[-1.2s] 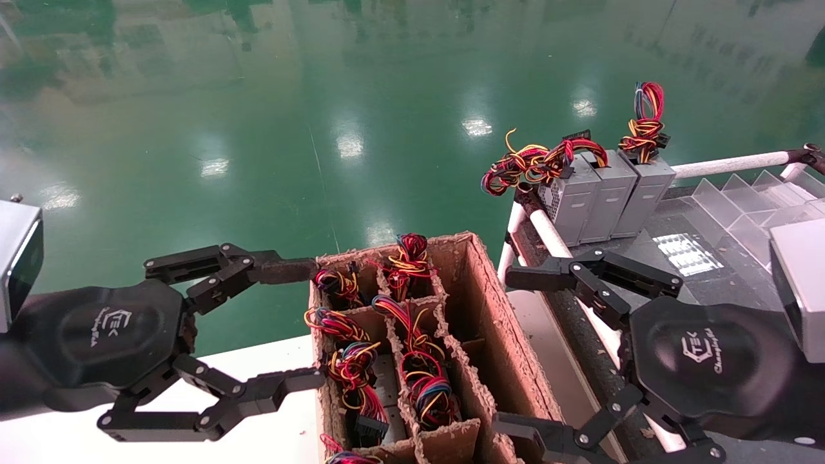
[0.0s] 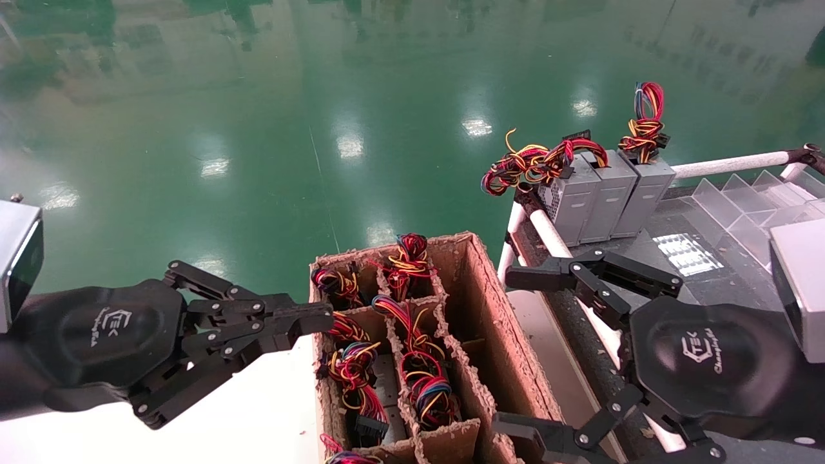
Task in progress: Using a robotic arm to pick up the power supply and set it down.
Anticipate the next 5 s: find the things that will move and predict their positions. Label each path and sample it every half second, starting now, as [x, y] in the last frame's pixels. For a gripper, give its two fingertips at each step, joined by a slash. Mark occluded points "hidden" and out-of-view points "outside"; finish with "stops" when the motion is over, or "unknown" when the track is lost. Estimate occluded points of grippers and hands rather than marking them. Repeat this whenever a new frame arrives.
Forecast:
gray power supply with colored wires: [356, 460] [356, 460] [356, 460] [356, 460] [356, 460] [353, 458] [406, 399] [499, 303] [588, 246] [672, 249] [662, 250]
robot's left gripper: [334, 322]/[334, 308] [335, 321]/[334, 309] [332, 340]/[331, 292] [319, 372]/[318, 269] [309, 389]/[310, 260] stops
robot's right gripper: [497, 420]/[505, 304] [491, 417]/[501, 318] outside/[437, 415] outside/[381, 448] outside/[360, 455] outside [362, 429]/[364, 421] [472, 271]/[474, 265] [639, 131]/[642, 127] [723, 140]/[727, 136] [693, 168]/[697, 164]

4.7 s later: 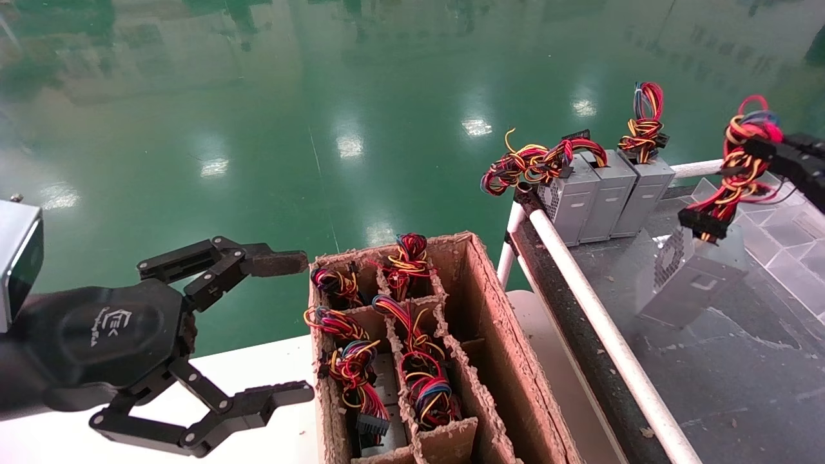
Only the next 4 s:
gray power supply with colored wires: [705, 250] [633, 250] [599, 218] [594, 221] [589, 225] stops
robot's right gripper: [728, 153]/[732, 149] [660, 167]/[664, 164] [604, 143]/[608, 140] [585, 140]/[588, 137] [583, 140]/[588, 136] [582, 140]/[598, 127] [578, 150]/[607, 119] [561, 186]/[592, 137] [531, 264]/[553, 194]

